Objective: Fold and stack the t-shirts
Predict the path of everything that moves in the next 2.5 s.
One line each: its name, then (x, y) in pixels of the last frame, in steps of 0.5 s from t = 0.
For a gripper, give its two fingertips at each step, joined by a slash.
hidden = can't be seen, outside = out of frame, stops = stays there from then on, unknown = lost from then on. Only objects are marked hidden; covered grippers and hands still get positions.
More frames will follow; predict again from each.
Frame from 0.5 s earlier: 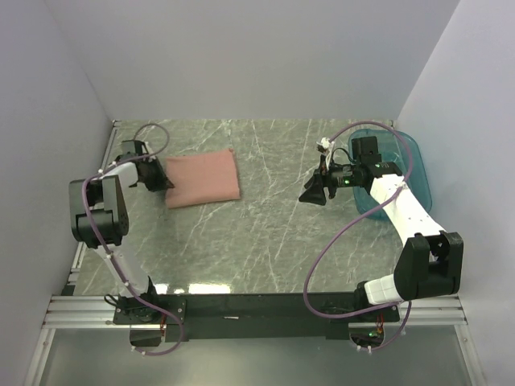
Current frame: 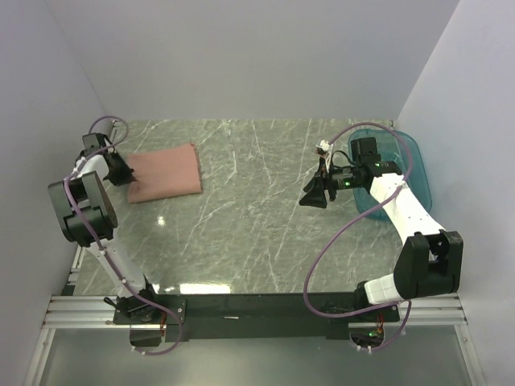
robot's left gripper: (134, 179)/(134, 179) (104, 180)/(120, 168) (145, 166)/(170, 159) (154, 187)/(182, 188) stops
robot's right gripper: (299, 202)/(304, 190) (300, 202)/(305, 190) (320, 190)/(336, 175) (353, 178)/(383, 179) (373, 177)/(401, 187) (377, 177)/(405, 188)

